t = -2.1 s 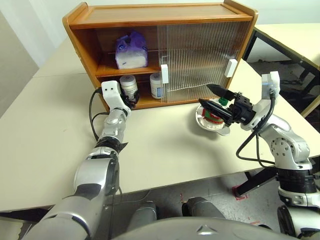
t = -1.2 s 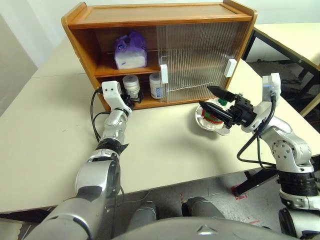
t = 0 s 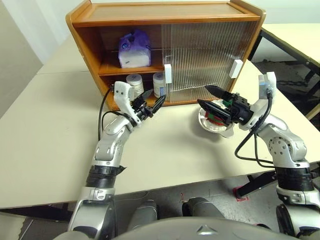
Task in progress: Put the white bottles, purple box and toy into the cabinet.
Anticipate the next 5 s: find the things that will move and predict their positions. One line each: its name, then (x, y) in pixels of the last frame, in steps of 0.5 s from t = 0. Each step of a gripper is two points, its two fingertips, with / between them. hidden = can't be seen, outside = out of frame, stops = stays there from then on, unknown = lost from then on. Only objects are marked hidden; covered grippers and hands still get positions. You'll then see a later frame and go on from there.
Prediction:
ribbed glass sliding door with white handle: (202, 62) (201, 62) (197, 63) (183, 64) (150, 66) (131, 66) (134, 65) (133, 64) (130, 64) stops
left gripper: (153, 89)/(166, 95) (178, 83)/(182, 84) (173, 74)/(177, 74) (155, 72)/(158, 72) (125, 75)/(128, 75) (112, 78)/(117, 78) (135, 76)/(148, 79) (139, 76)/(155, 88) (138, 89)/(149, 106) stops
right gripper: (197, 100)/(205, 86) (198, 100)/(206, 86) (198, 100)/(206, 86) (198, 100)/(206, 86) (197, 101)/(205, 87) (195, 102)/(203, 88) (196, 101)/(203, 88) (200, 94)/(210, 83) (220, 82)/(237, 76) (244, 74)/(247, 73) (250, 67)/(253, 65)

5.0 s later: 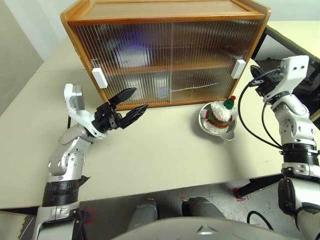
cracked ribbed glass sliding door with white handle: (209, 61) (209, 61) (193, 61) (169, 62) (152, 63) (142, 63) stops
right gripper: (250, 67)/(253, 65) (243, 68)/(245, 67) (226, 71)/(229, 69) (205, 75)/(207, 73) (191, 76)/(192, 74) (182, 76)/(183, 74) (186, 75)/(188, 73) (206, 80)/(212, 76) (222, 99)/(233, 91) (223, 117)/(236, 109) (219, 121)/(230, 113)

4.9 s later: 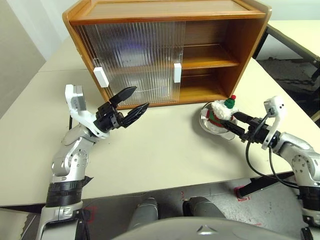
white plush toy in Christmas sweater and hat: (219, 116) (221, 116) (220, 112) (221, 76) (224, 51) (216, 44) (213, 42) (211, 41) (213, 42) stops
right gripper: (220, 121)/(230, 113) (217, 118)/(227, 113) (223, 110)/(226, 109) (226, 76)/(229, 73) (228, 50)/(232, 48) (219, 41)/(222, 39) (210, 41)/(216, 38) (202, 43)/(212, 40) (214, 48)/(228, 42) (223, 89)/(236, 83) (234, 114)/(242, 112)

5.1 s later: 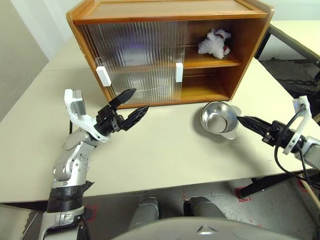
stainless steel bowl with ears: (220, 119) (220, 119) (221, 119) (221, 119) (214, 116) (214, 116) (216, 115) (218, 114) (225, 115) (226, 114) (223, 113)
right gripper: (237, 118)/(243, 116) (235, 130)/(236, 125) (231, 141)/(231, 130) (227, 138)/(226, 126) (227, 130)/(226, 127) (227, 127)/(227, 125) (228, 127)/(228, 125) (229, 128)/(229, 126) (226, 134)/(226, 129) (223, 136)/(223, 124) (219, 134)/(219, 121)

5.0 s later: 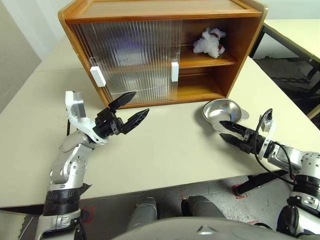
white plastic bottle: (131, 85) (134, 85) (134, 85) (135, 85) (135, 85) (135, 85) (137, 84) (140, 84) (144, 84) (141, 84) (137, 84)
ribbed glass sliding door with white handle: (127, 63) (130, 62) (130, 62) (131, 61) (131, 61) (131, 61) (134, 61) (138, 61) (142, 61) (138, 61) (134, 61)
cracked ribbed glass sliding door with white handle: (138, 62) (141, 61) (141, 62) (143, 61) (142, 61) (143, 61) (146, 61) (150, 61) (154, 61) (149, 61) (145, 61)
white plush toy in Christmas sweater and hat: (210, 43) (213, 43) (213, 43) (215, 42) (215, 42) (215, 42) (218, 43) (223, 43) (227, 44) (222, 43) (217, 43)
stainless steel bowl with ears: (223, 113) (226, 115) (224, 112) (216, 95) (209, 86) (204, 80) (203, 82) (206, 81) (206, 81) (203, 81) (200, 81)
left gripper: (137, 92)/(150, 109) (137, 92)/(150, 109) (137, 92)/(150, 109) (137, 92)/(150, 109) (135, 93)/(149, 110) (133, 92)/(147, 110) (128, 93)/(143, 111) (123, 96)/(139, 113) (121, 98)/(138, 114) (126, 95)/(141, 112) (131, 93)/(145, 110)
right gripper: (219, 134)/(219, 121) (218, 132)/(216, 127) (217, 128)/(215, 125) (210, 111)/(209, 107) (202, 97)/(201, 94) (195, 89)/(196, 85) (193, 90)/(194, 87) (194, 90)/(195, 85) (192, 92)/(196, 83) (190, 97)/(196, 92) (187, 103)/(196, 101)

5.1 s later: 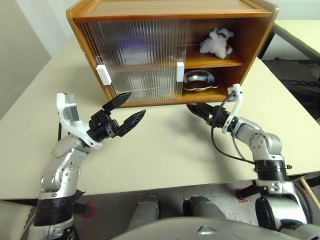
cracked ribbed glass sliding door with white handle: (144, 61) (143, 61) (146, 61) (158, 60) (185, 60) (210, 59) (213, 59) (211, 59) (209, 60) stops
left gripper: (131, 92)/(146, 110) (131, 93)/(145, 110) (130, 94)/(144, 111) (130, 94)/(145, 111) (132, 93)/(146, 111) (134, 93)/(148, 110) (136, 93)/(149, 110) (134, 93)/(148, 110) (116, 101)/(132, 113) (77, 122)/(99, 122) (75, 133)/(101, 130)
right gripper: (186, 104)/(196, 103) (171, 90)/(178, 88) (168, 75)/(171, 75) (182, 68)/(185, 69) (208, 67)/(211, 67) (232, 65)/(236, 65) (233, 66)/(240, 65) (220, 75)/(237, 70) (214, 104)/(230, 98) (231, 111)/(250, 107) (227, 113)/(249, 109)

